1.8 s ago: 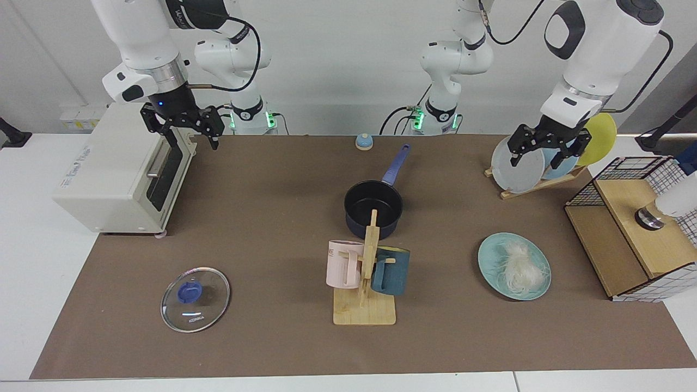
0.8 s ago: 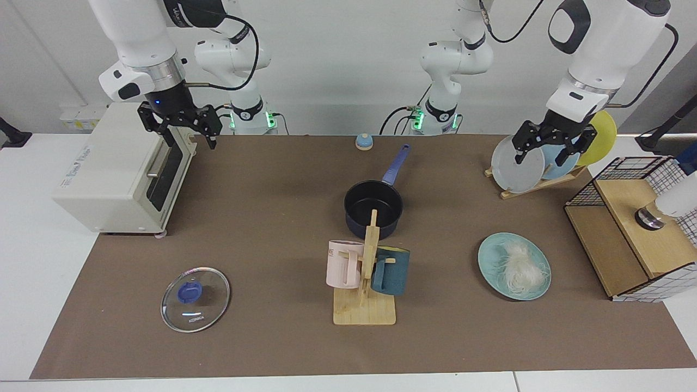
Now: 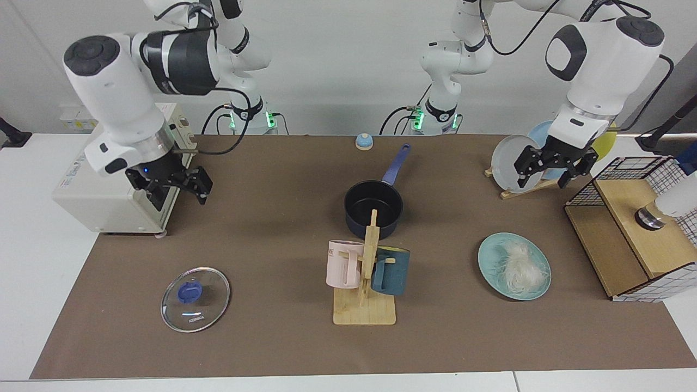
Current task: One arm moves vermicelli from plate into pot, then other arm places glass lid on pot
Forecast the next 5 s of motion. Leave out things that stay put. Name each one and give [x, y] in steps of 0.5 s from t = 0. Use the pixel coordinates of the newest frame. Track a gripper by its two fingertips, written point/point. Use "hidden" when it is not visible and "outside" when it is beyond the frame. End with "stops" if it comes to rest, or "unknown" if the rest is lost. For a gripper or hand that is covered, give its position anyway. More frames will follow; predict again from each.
glass lid with blue knob: [195, 299] [195, 299] [195, 299] [195, 299] [195, 299] [195, 299] [195, 299] [195, 299] [194, 299] [191, 291] [186, 279]
white vermicelli bundle: [522, 269] [522, 269] [522, 269] [522, 270] [522, 271] [522, 270] [527, 253] [523, 223] [498, 217] [439, 209] [387, 202]
robot's left gripper: [519, 204]/[556, 204] [520, 244]/[554, 242] [515, 264]/[547, 261] [506, 270]/[535, 266] [502, 276]/[524, 273] [506, 276]/[517, 275] [508, 259]/[520, 258] [511, 222]/[522, 221] [446, 216]/[457, 213] [386, 202]/[396, 198] [370, 208]/[380, 204]
robot's right gripper: [160, 236]/[200, 236] [167, 268]/[206, 267] [172, 287]/[209, 284] [168, 290]/[205, 287] [170, 290]/[206, 287] [170, 292]/[206, 289] [171, 292]/[206, 289] [170, 294]/[206, 292] [180, 296]/[204, 294] [179, 295]/[205, 292] [162, 255]/[190, 253]

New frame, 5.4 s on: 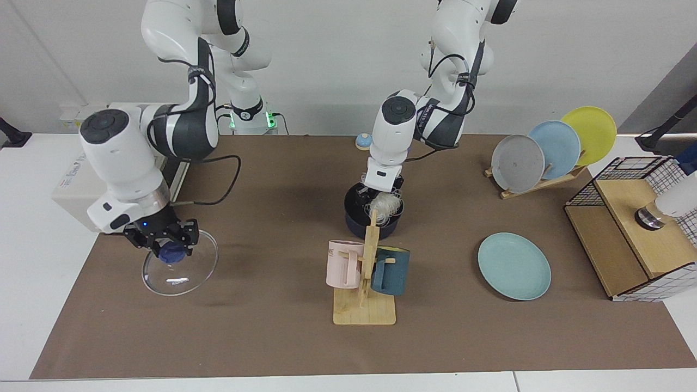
glass lid with blue knob: [180, 262] [172, 169] [179, 168] [198, 168] [244, 168] [316, 180] [357, 194] [372, 198] stops
robot's left gripper: [369, 214]/[379, 211] [371, 217]/[381, 216] [361, 216]/[389, 212] [372, 206]/[403, 201] [434, 217]/[468, 213] [496, 214]/[531, 212] [518, 189]/[555, 186] [525, 151]/[562, 149] stops
robot's right gripper: [153, 196]/[180, 195] [153, 162]/[180, 160] [159, 160]/[185, 159] [186, 159]/[212, 159] [245, 157]/[271, 158] [308, 169]/[332, 171] [347, 184]/[370, 187] [363, 191]/[384, 193] stops

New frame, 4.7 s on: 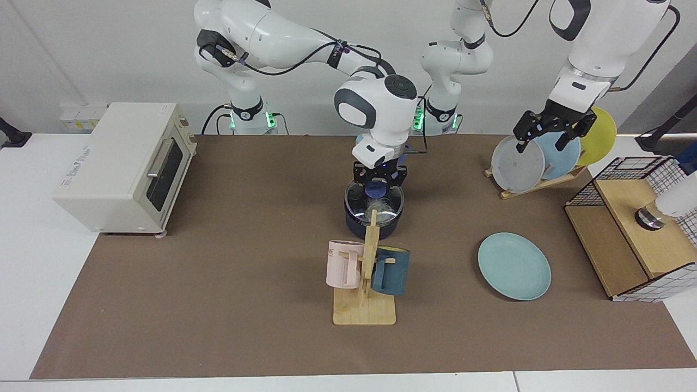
robot's right gripper: [365, 192]/[386, 194] [365, 195]/[386, 196] [364, 196]/[385, 197] [365, 197]/[385, 198] [364, 197]/[387, 198] [353, 191]/[384, 194] [283, 165]/[320, 171] [193, 161]/[233, 166] [177, 156]/[216, 162] [179, 149]/[218, 153] [171, 143]/[211, 146]

